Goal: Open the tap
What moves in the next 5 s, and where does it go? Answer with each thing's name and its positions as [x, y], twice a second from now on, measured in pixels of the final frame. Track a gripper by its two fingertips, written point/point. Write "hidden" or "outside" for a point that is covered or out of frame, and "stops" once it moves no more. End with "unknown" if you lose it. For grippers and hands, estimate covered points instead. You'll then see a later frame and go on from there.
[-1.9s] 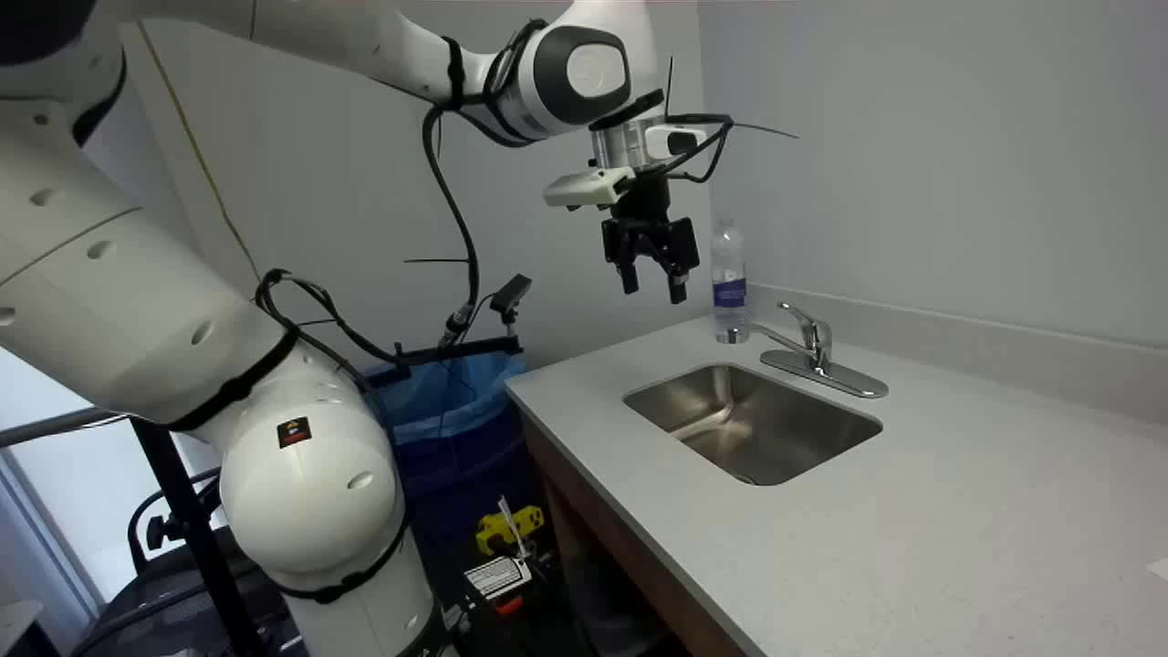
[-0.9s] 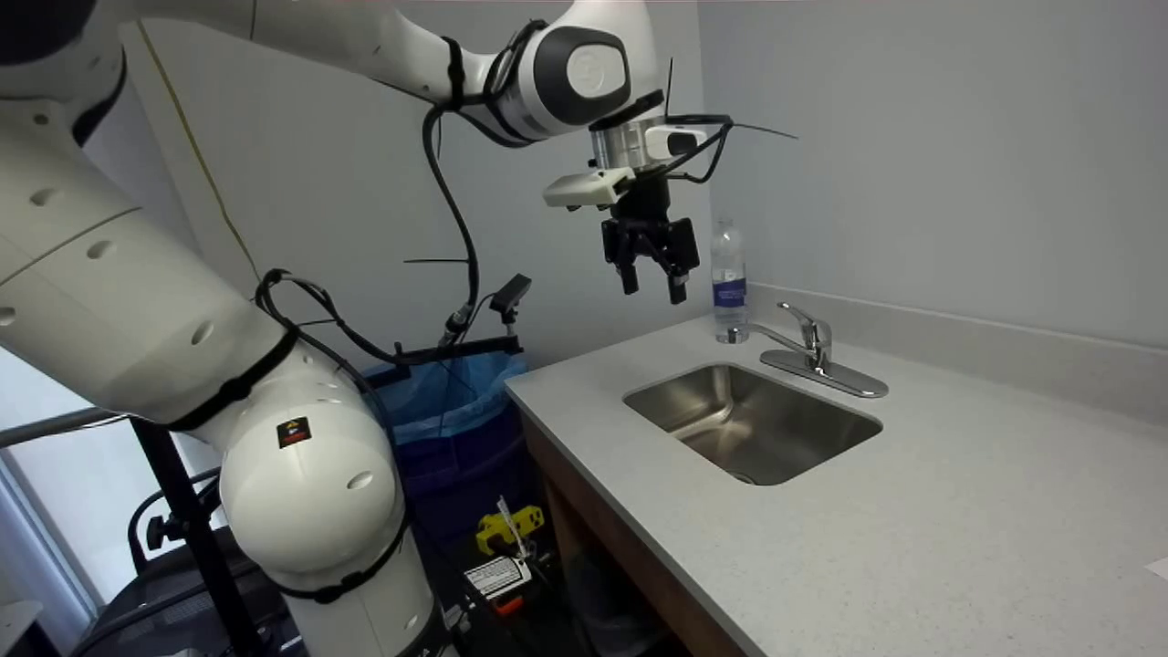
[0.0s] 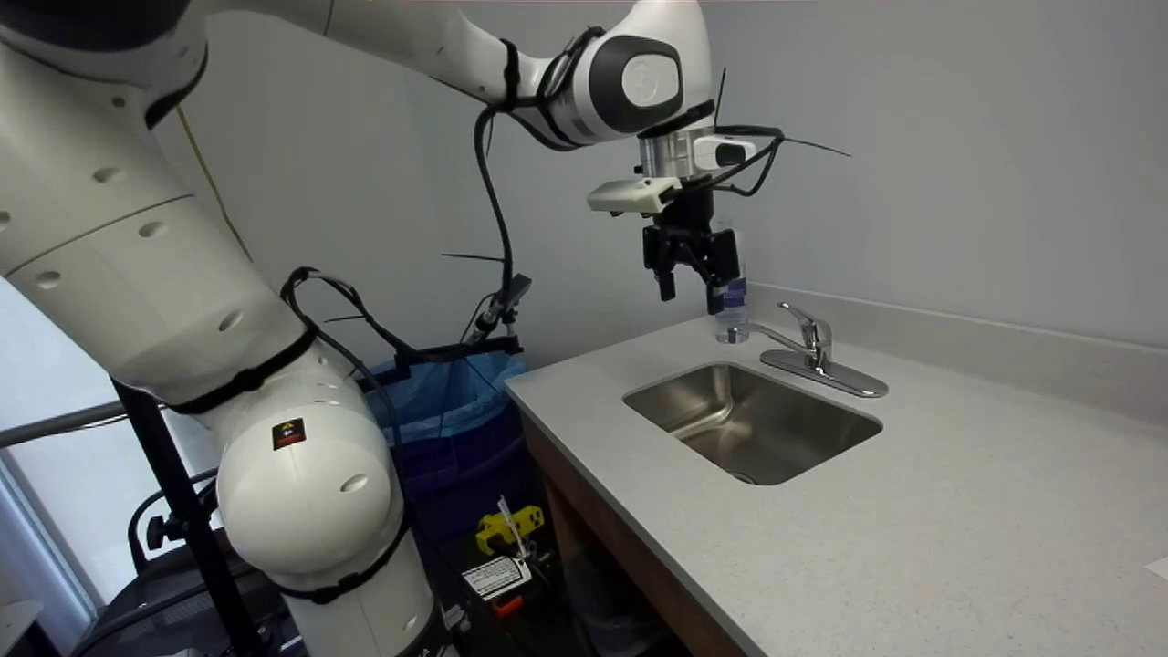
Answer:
gripper: [716, 311]/[671, 300] [737, 321]/[694, 309] [738, 320]/[696, 307] [742, 324]/[699, 311] [764, 324]/[721, 310] [770, 316]/[727, 304] [779, 319]/[737, 307] [772, 328]/[732, 315] [773, 324]/[733, 313] [786, 311]/[744, 304] [810, 301]/[767, 295]

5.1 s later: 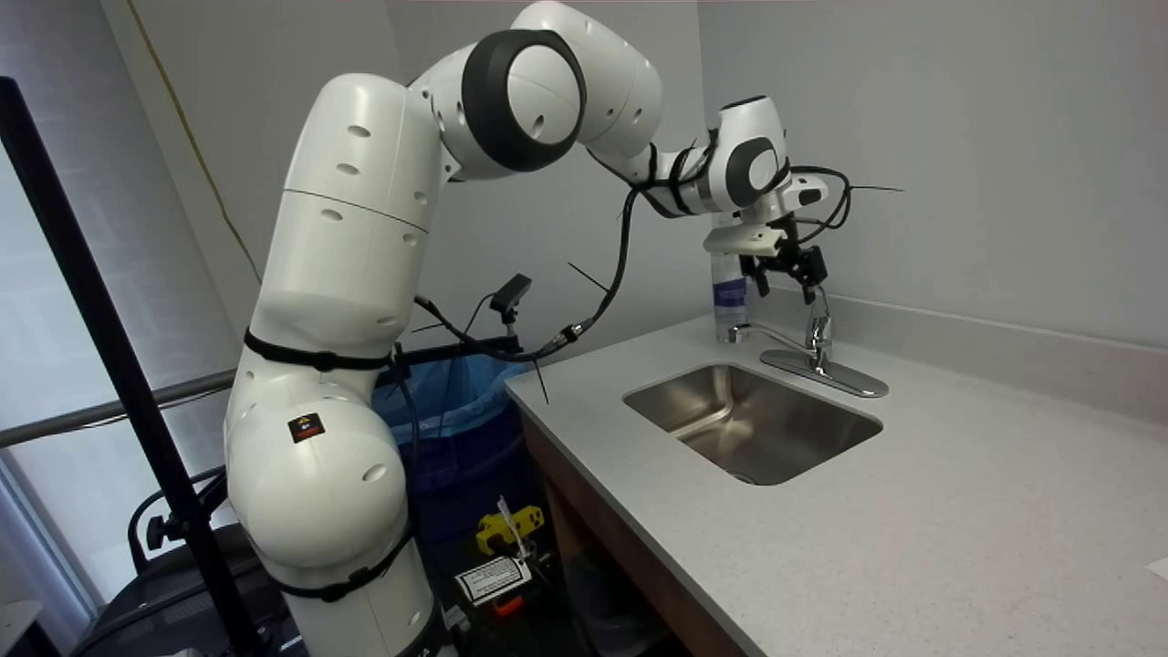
gripper: [809, 301]/[767, 295] [808, 301]/[767, 293] [808, 301]/[767, 294] [795, 306]/[755, 297] [784, 292]/[745, 283] [772, 275]/[732, 266] [763, 260]/[722, 252] [752, 254]/[711, 245] [748, 262]/[707, 253] [748, 267]/[708, 258] [761, 255]/[719, 246]

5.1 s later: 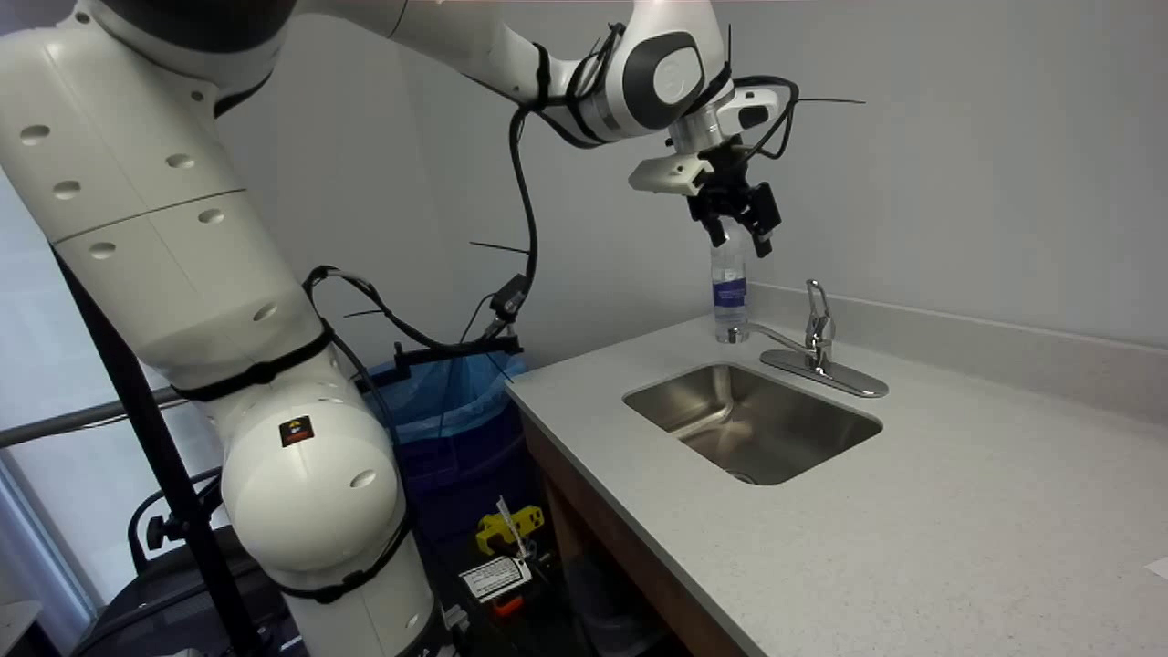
gripper: [765, 253]/[723, 244] [795, 249]/[752, 240] [816, 255]/[773, 245] [817, 252]/[775, 243] [816, 262]/[776, 252] [815, 268]/[775, 257] [813, 279]/[772, 268] [802, 292]/[761, 281] [778, 307]/[737, 297] stops

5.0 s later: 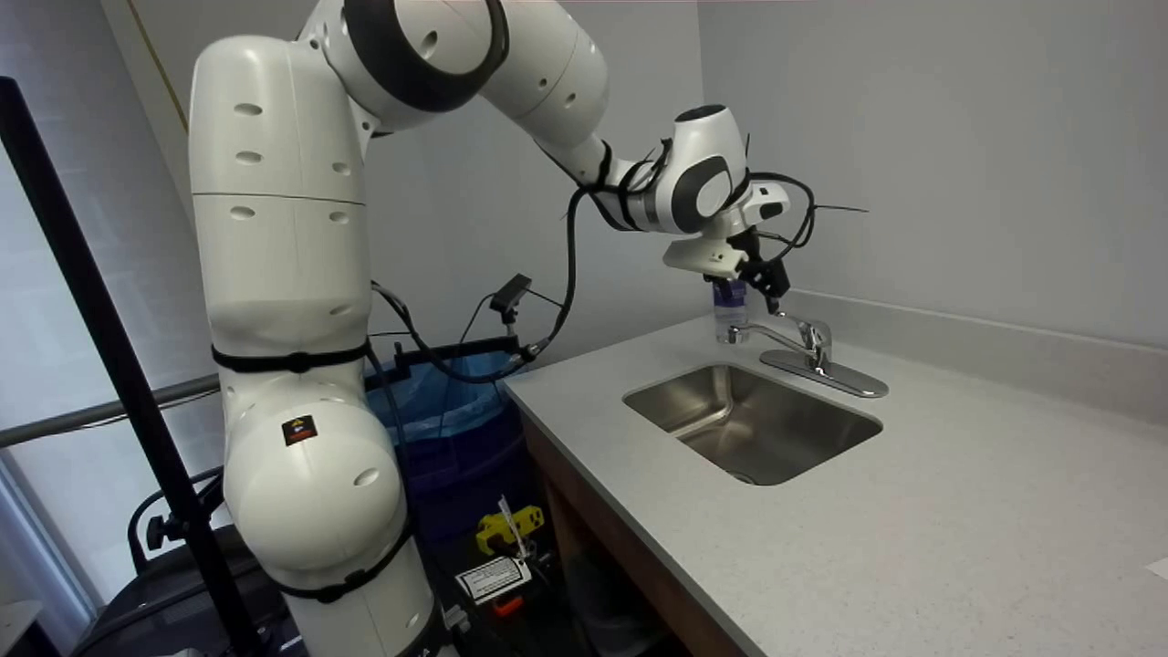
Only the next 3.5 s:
gripper: [771, 310]/[729, 300] [772, 276]/[729, 266] [761, 257]/[718, 249] [758, 248]/[713, 239] [750, 245]/[704, 235] stops

